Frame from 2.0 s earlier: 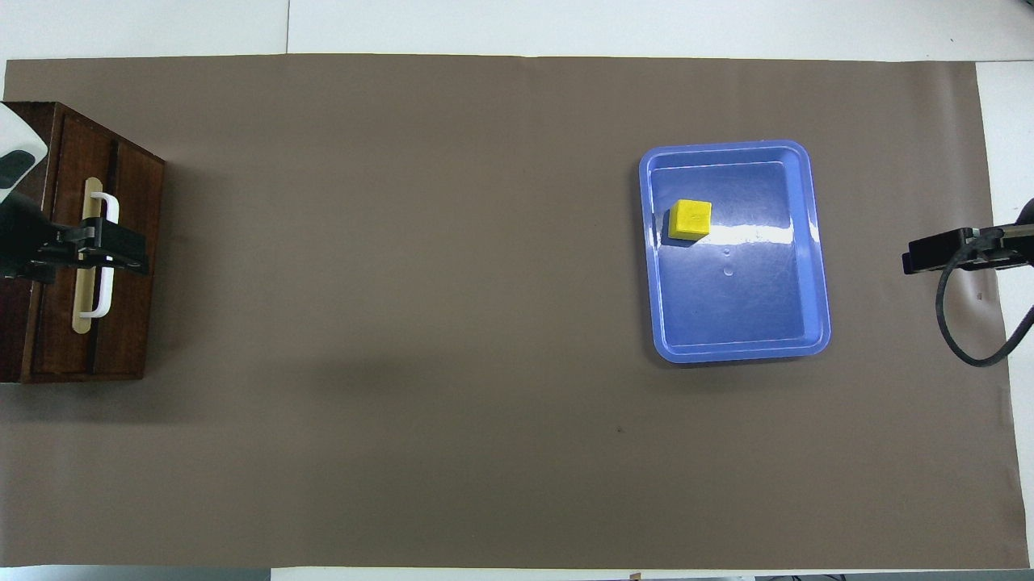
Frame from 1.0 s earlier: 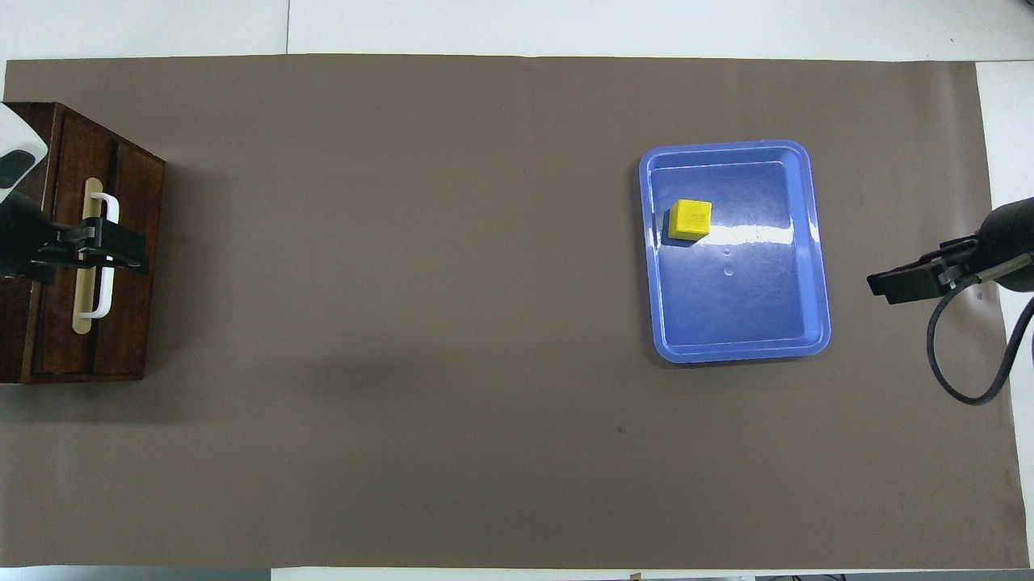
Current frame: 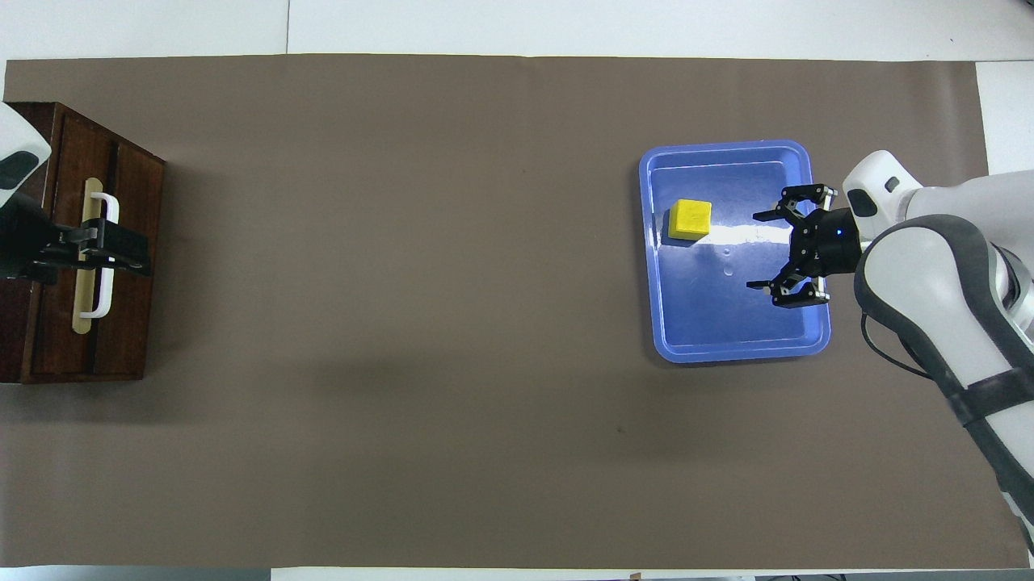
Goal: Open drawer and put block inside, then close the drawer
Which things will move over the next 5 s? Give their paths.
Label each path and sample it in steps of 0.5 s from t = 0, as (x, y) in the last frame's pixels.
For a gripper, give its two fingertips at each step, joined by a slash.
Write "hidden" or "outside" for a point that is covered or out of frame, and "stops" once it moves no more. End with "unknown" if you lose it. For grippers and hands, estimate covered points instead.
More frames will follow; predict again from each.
yellow block: (690, 220) (690, 220) (690, 220) (690, 220) (690, 220) (687, 224) (680, 219) (671, 209) (579, 217) (478, 233) (457, 251)
wooden drawer with white handle: (78, 247) (78, 247) (78, 247) (78, 247) (78, 247) (96, 246) (110, 245) (120, 244) stops
robot's left gripper: (140, 265)/(51, 273) (133, 236)/(43, 233) (162, 247)/(83, 233) (167, 257)/(92, 245) (167, 260)/(93, 250) (239, 249)/(168, 243) (275, 248)/(206, 244) (287, 246)/(219, 244) (288, 237)/(216, 240) (290, 214)/(226, 252) (310, 193)/(295, 262)
robot's right gripper: (756, 220)/(750, 282) (727, 201)/(731, 260) (717, 188)/(722, 246) (694, 191)/(702, 248) (694, 195)/(703, 251) (691, 205)/(697, 245) (691, 206)/(696, 238) (683, 191)/(689, 226) (592, 193)/(596, 230) (483, 215)/(484, 254) (468, 233)/(471, 271)

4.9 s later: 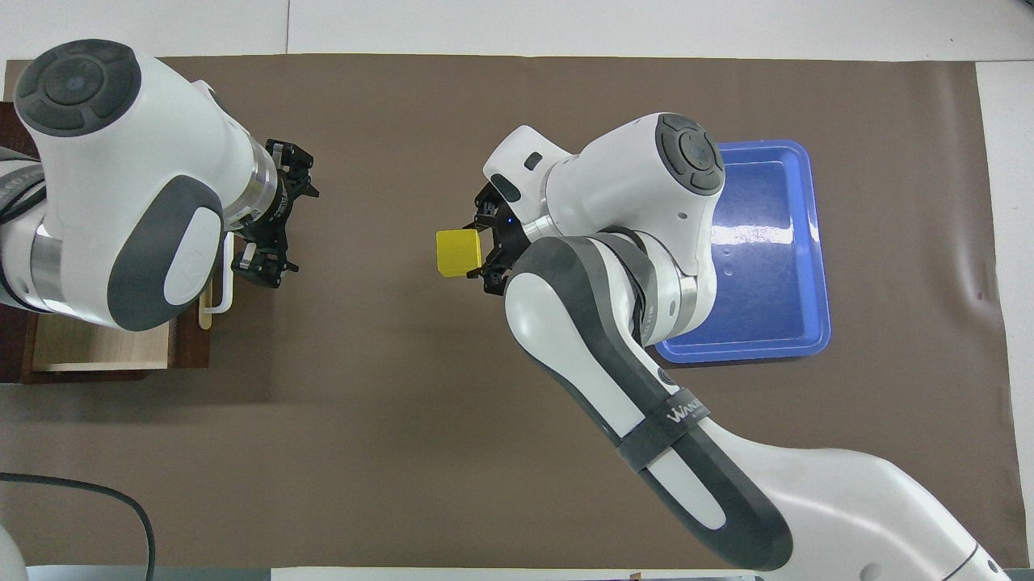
yellow block: (459, 252) (449, 247) (448, 244) (448, 244) (448, 246) (448, 247) (424, 249) (259, 218) (145, 222) (122, 243) (132, 261)
robot's left gripper: (306, 194)/(286, 263) (370, 210)/(367, 279) (410, 212)/(411, 281) (425, 211)/(426, 281) (430, 224)/(431, 270) (429, 227)/(430, 267) (415, 230)/(414, 271) (239, 195)/(235, 239) (112, 196)/(105, 240) (120, 223)/(112, 262) (122, 245)/(116, 283)
robot's right gripper: (469, 231)/(473, 270) (461, 227)/(464, 266) (460, 223)/(462, 263) (460, 223)/(462, 263) (459, 225)/(461, 265) (458, 226)/(461, 266) (462, 209)/(462, 279) (611, 157)/(596, 224) (776, 128)/(749, 190) (864, 147)/(822, 198) (948, 208)/(875, 230)

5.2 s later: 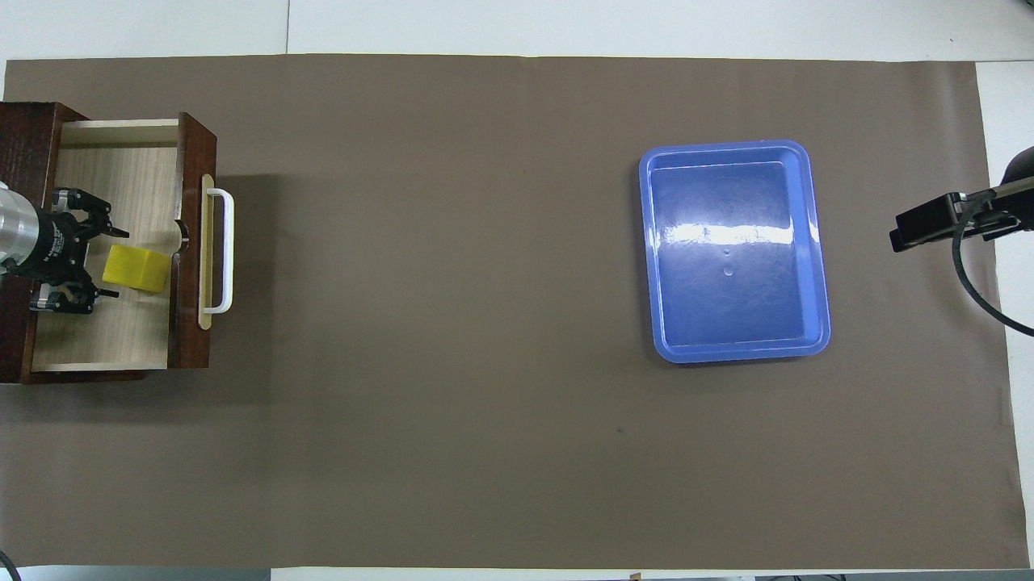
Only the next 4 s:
yellow block: (137, 268) (137, 268) (116, 270) hidden hidden hidden hidden hidden hidden
wooden drawer with white handle: (123, 244) (123, 244) (115, 247) (91, 247) (79, 247) stops
robot's left gripper: (116, 235)/(107, 288) (189, 207)/(182, 275) (201, 215)/(194, 280) (128, 212)/(122, 278) (80, 215)/(73, 282) (64, 198)/(46, 270) (120, 225)/(52, 276) (117, 244)/(31, 271) (116, 256)/(28, 259)
robot's right gripper: (983, 230)/(898, 240) (992, 272)/(904, 271) (979, 263)/(894, 262) stops

